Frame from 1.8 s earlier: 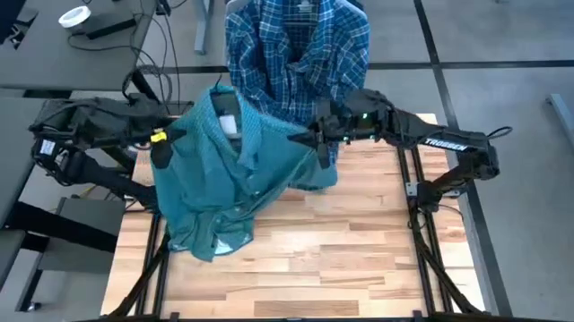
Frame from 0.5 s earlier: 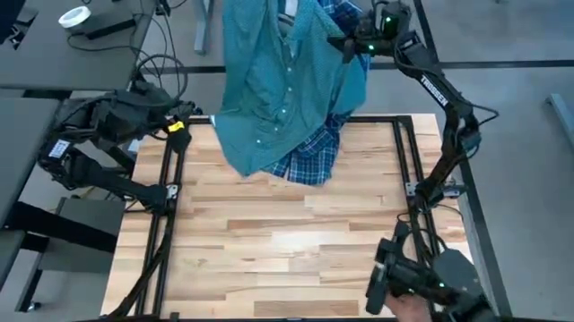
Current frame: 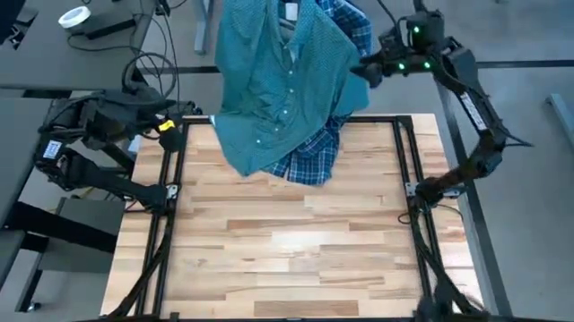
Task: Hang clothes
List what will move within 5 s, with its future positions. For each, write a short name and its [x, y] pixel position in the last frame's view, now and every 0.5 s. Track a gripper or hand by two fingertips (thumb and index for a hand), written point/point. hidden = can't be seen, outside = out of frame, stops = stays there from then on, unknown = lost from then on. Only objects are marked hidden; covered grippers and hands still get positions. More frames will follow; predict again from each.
teal button-up shirt: [285, 82] [286, 82] [287, 82] [287, 82] [286, 82] [286, 82] [285, 83] [283, 86] [278, 98] [272, 109] [272, 109]
gray clothes hanger: [290, 26] [290, 26] [290, 26] [290, 26] [289, 25] [288, 23] [284, 27] [276, 39] [264, 53] [254, 66] [253, 71]
left gripper: [195, 109]/[188, 104] [202, 111]/[195, 106] [213, 122]/[206, 104] [213, 122]/[205, 107] [212, 121]/[204, 108] [211, 121]/[204, 108] [211, 108]/[203, 96] [213, 75]/[203, 64] [238, 66]/[230, 51] [253, 79]/[245, 53] [241, 92]/[230, 59]
right gripper: [350, 70]/[360, 60] [344, 77]/[352, 64] [330, 38]/[341, 26] [336, 26]/[343, 16] [333, 30]/[338, 23] [330, 35]/[334, 30] [327, 43]/[330, 39] [324, 55]/[327, 52] [317, 71]/[320, 68] [313, 84]/[315, 81] [314, 86]/[316, 84]
operator's right hand: outside outside outside [408, 288]/[419, 279] [402, 287]/[412, 279] [395, 287]/[405, 278] [391, 286]/[401, 278] outside outside outside outside

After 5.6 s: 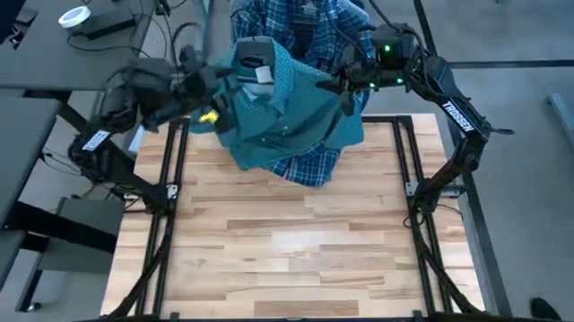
teal button-up shirt: [274, 109] [267, 111] [267, 116] [259, 123] [249, 130] [231, 134] [223, 133] [231, 126] [234, 125] [237, 123] [238, 122]
gray clothes hanger: [256, 71] [247, 73] [248, 81] [246, 92] [240, 103] [213, 110] [204, 109] [222, 97] [227, 95] stops
left gripper: [242, 88]/[234, 69] [239, 82]/[232, 63] [254, 86]/[252, 73] [258, 94]/[256, 85] [256, 102]/[254, 96] [229, 109]/[228, 105] [221, 108]/[219, 104] [239, 93]/[236, 88] [243, 89]/[240, 84] stops
right gripper: [315, 85]/[317, 82] [310, 89]/[312, 87] [309, 98]/[311, 95] [314, 98]/[316, 95] [320, 99]/[322, 95] [330, 97]/[333, 92] [324, 101]/[327, 94] [293, 112]/[297, 105] [278, 101]/[281, 94] [268, 89]/[270, 82] [279, 76]/[282, 71]

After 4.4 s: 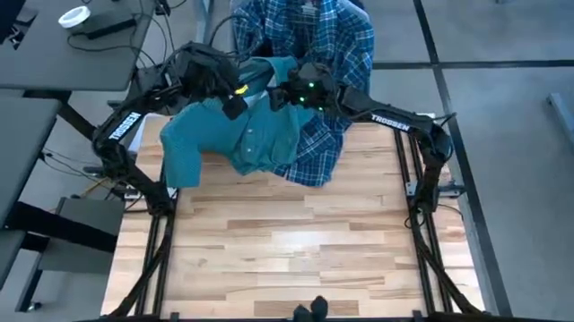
teal button-up shirt: [237, 123] [239, 122] [234, 123] [240, 137] [258, 152] [291, 169] stops
gray clothes hanger: [231, 94] [233, 94] [222, 94] [184, 60] [178, 62] [220, 118] [210, 149] [211, 175] [218, 194] [223, 199] [223, 199]
left gripper: [247, 85]/[244, 80] [248, 86]/[245, 81] [239, 93]/[236, 89] [205, 57]/[201, 53] [198, 59]/[194, 55] [231, 117]/[229, 113] [228, 150]/[225, 146] [226, 175]/[224, 169] [221, 172]/[217, 162] [211, 146]/[205, 131] [206, 129]/[201, 117]
right gripper: [266, 92]/[268, 85] [274, 76]/[277, 71] [299, 77]/[301, 72] [299, 98]/[301, 93] [311, 126]/[314, 121] [343, 166]/[346, 158] [343, 185]/[346, 178] [343, 192]/[344, 186] [343, 173]/[345, 164] [342, 123]/[346, 111] [335, 74]/[341, 63]

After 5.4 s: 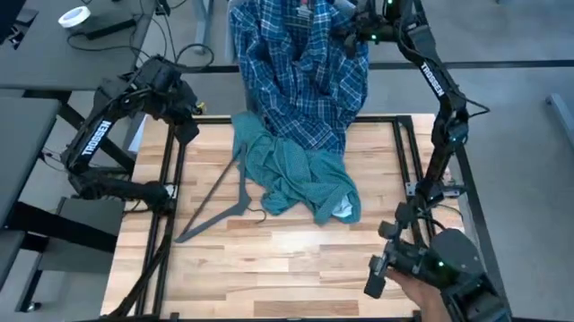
blue plaid shirt: [300, 73] [308, 66] [300, 88] [297, 98] [293, 99] [291, 101] [287, 103] [283, 104] stops
gray clothes hanger: hidden hidden [291, 40] [268, 62] [264, 61] [259, 64] [255, 64] [253, 63] [250, 63] [249, 65] [252, 69]
left gripper: [203, 116]/[197, 106] [203, 115]/[197, 104] [212, 76]/[204, 62] [268, 107]/[254, 73] [271, 94]/[257, 63] [272, 88]/[260, 62] [266, 75]/[260, 64] [263, 74]/[259, 67] [261, 76]/[257, 70] [261, 75]/[257, 69] [263, 83]/[258, 78]
right gripper: [330, 34]/[336, 25] [359, 18]/[361, 13] [340, 53]/[343, 48] [318, 72]/[321, 68] [316, 75]/[319, 72] [311, 81]/[314, 77] [310, 84]/[312, 80] [314, 92]/[321, 80] [331, 89]/[346, 69] [310, 103]/[321, 80] [287, 97]/[291, 84]
operator's right hand: [387, 272]/[398, 263] [422, 281]/[431, 272] outside outside outside outside outside outside outside outside outside

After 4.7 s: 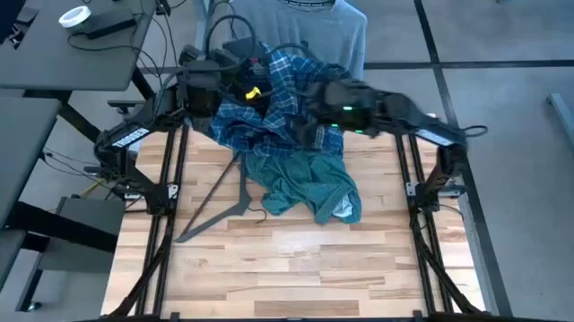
blue plaid shirt: [279, 106] [279, 108] [289, 115] [283, 124] [282, 128] [283, 127] [283, 126] [296, 150] [304, 148] [303, 150] [301, 158]
gray clothes hanger: [249, 65] [254, 72] [263, 95] [265, 103] [275, 91] [263, 68] [231, 45] [220, 63] [203, 148] [214, 182] [226, 196]
left gripper: [261, 74]/[257, 68] [264, 89]/[259, 84] [255, 112]/[252, 106] [247, 116]/[244, 110] [252, 107]/[249, 101] [252, 85]/[249, 80] [242, 58]/[239, 53] [223, 59]/[220, 55] [230, 143]/[226, 138] [246, 170]/[242, 162] [250, 180]/[244, 160]
right gripper: [287, 118]/[292, 95] [287, 83]/[291, 77] [342, 68]/[345, 62] [349, 78]/[351, 72] [352, 80]/[354, 74] [355, 81]/[358, 76] [354, 87]/[357, 82] [364, 93]/[367, 88] [385, 89]/[387, 85] [376, 94]/[379, 89] [365, 108]/[367, 102]

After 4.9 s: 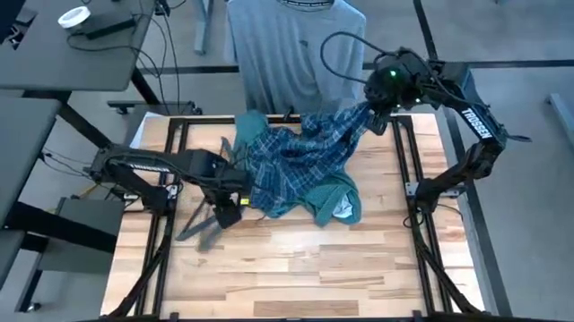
blue plaid shirt: [300, 157] [302, 162] [306, 166] [310, 168] stops
light gray t-shirt: [297, 55] [297, 55] [297, 55] [296, 55] [292, 55] [290, 57] [290, 63] [287, 73] [283, 82] [280, 85] [278, 88]
gray clothes hanger: hidden hidden hidden hidden hidden [293, 6] [287, 12] [273, 20] [258, 29] [242, 44] [229, 55]
left gripper: [253, 190]/[247, 170] [241, 143]/[232, 121] [232, 102]/[222, 83] [226, 74]/[216, 59] [225, 77]/[216, 61] [227, 68]/[218, 54] [234, 52]/[223, 39] [242, 54]/[228, 35] [250, 55]/[232, 30] [232, 53]/[221, 39] [217, 52]/[213, 46]
right gripper: [367, 107]/[370, 103] [356, 111]/[357, 98] [350, 69]/[355, 56] [347, 12]/[357, 4] [340, 15]/[346, 9] [338, 19]/[341, 16] [341, 31]/[346, 26] [341, 51]/[353, 38] [341, 72]/[360, 51] [353, 67]/[363, 56] [363, 63]/[366, 60]

